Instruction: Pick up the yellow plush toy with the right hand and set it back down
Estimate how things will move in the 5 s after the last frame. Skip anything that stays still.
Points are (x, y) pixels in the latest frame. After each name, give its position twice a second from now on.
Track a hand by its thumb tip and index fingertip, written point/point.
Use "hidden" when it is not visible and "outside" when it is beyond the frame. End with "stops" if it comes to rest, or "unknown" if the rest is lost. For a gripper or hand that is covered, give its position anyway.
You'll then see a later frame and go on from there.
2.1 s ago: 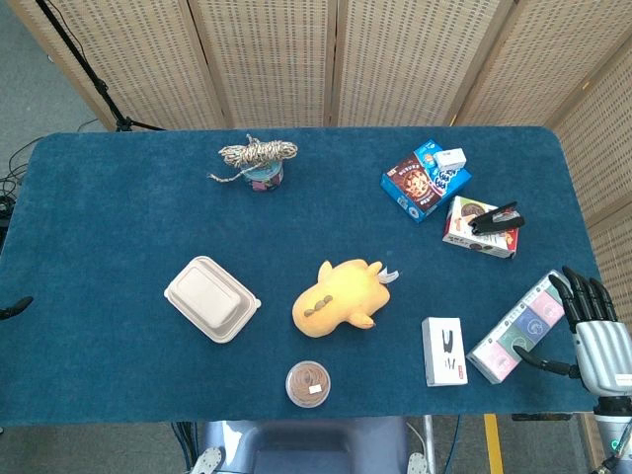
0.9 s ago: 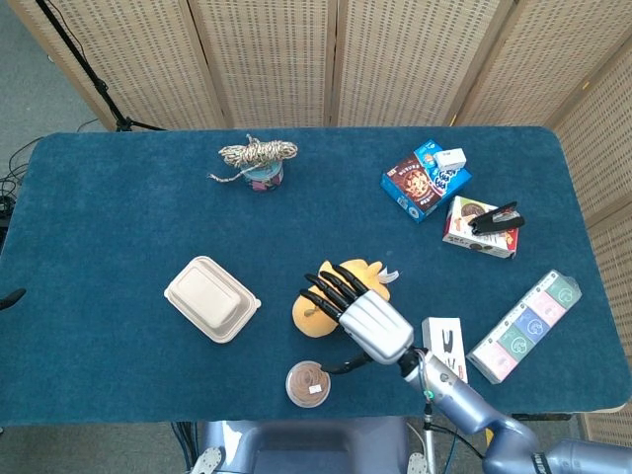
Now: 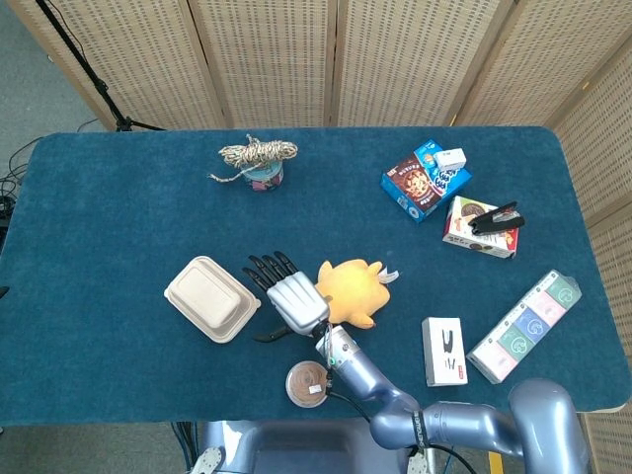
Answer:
right robot hand: (254, 339)/(244, 269) (257, 335)/(249, 267) (276, 322)/(275, 259) (297, 303)/(304, 244) (291, 308)/(296, 245) (273, 354)/(265, 280) (268, 361)/(258, 290) (259, 358)/(250, 289) (269, 340)/(267, 274) (285, 317)/(289, 255) (289, 310)/(295, 248)

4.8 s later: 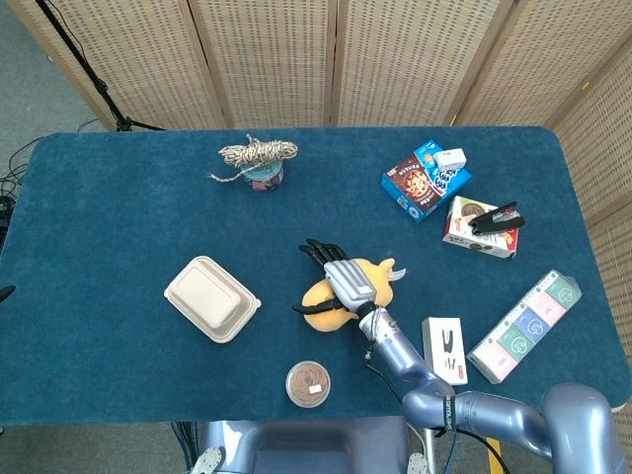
right robot hand: (292, 307)/(300, 247) (283, 315)/(287, 249) (262, 343)/(254, 273) (254, 354)/(242, 286) (264, 338)/(258, 273) (282, 316)/(285, 254) (294, 306)/(302, 245) (301, 297)/(312, 239) (307, 296)/(316, 244) (320, 285)/(331, 237) (323, 281)/(335, 230)

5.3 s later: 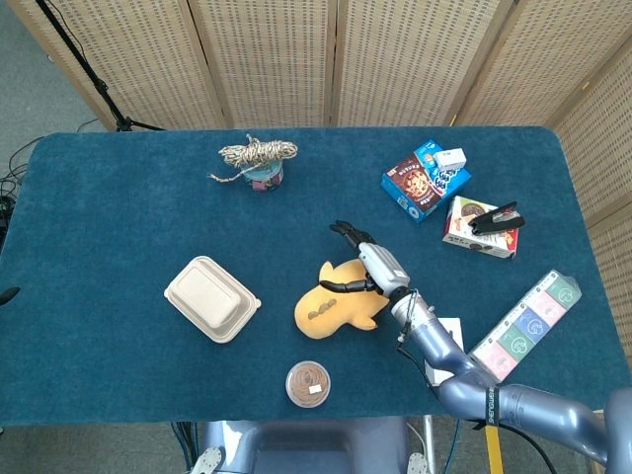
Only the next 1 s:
right robot hand: (320, 282)/(331, 227) (339, 292)/(343, 223) (407, 289)/(418, 215)

